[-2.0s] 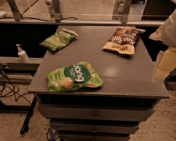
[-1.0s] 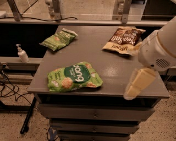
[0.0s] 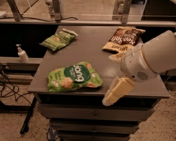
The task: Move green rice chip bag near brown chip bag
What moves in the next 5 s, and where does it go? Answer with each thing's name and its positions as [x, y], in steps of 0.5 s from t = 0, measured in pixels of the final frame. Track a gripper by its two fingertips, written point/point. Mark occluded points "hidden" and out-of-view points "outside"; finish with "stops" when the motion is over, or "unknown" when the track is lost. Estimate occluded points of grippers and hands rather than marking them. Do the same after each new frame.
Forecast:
green Dang rice chip bag: [75, 77] [75, 77] [75, 77] [74, 77] [74, 76] [78, 73] [86, 69] [107, 66] [114, 65] [118, 63] [133, 53]
robot gripper: [109, 57]/[105, 104] [99, 57]/[90, 100] [90, 57]/[78, 97] [81, 59]/[69, 94] [74, 65]/[65, 88] [76, 64]/[70, 82] [81, 62]/[78, 72] [101, 56]/[98, 66] [108, 54]/[105, 64] [112, 53]/[109, 63] [125, 44]/[123, 54]

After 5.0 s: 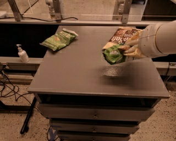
green Dang rice chip bag: [133, 53] [144, 49] [155, 46] [161, 45] [156, 47] [147, 46] [138, 44] [137, 44] [133, 45] [130, 45] [130, 45]
brown sea salt chip bag: [124, 40] [124, 40] [124, 40] [124, 40] [123, 40] [120, 38] [116, 36] [116, 36] [115, 34] stops
robot gripper: [125, 44]/[123, 54] [137, 41]/[136, 50] [149, 38]/[148, 47] [155, 37]/[154, 46] [149, 40]/[149, 48] [140, 40]/[140, 47] [131, 39]/[132, 47] [130, 40]/[130, 47] [127, 40]/[127, 51] [125, 40]/[124, 55] [126, 36]/[124, 56]

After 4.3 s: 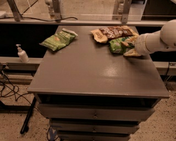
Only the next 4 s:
robot gripper: [125, 41]/[124, 55] [126, 37]/[124, 56] [126, 34]/[124, 57] [127, 31]/[124, 58] [128, 31]/[124, 58] [127, 34]/[124, 58] [125, 39]/[123, 57] [132, 22]/[130, 50] [145, 1]/[141, 45]

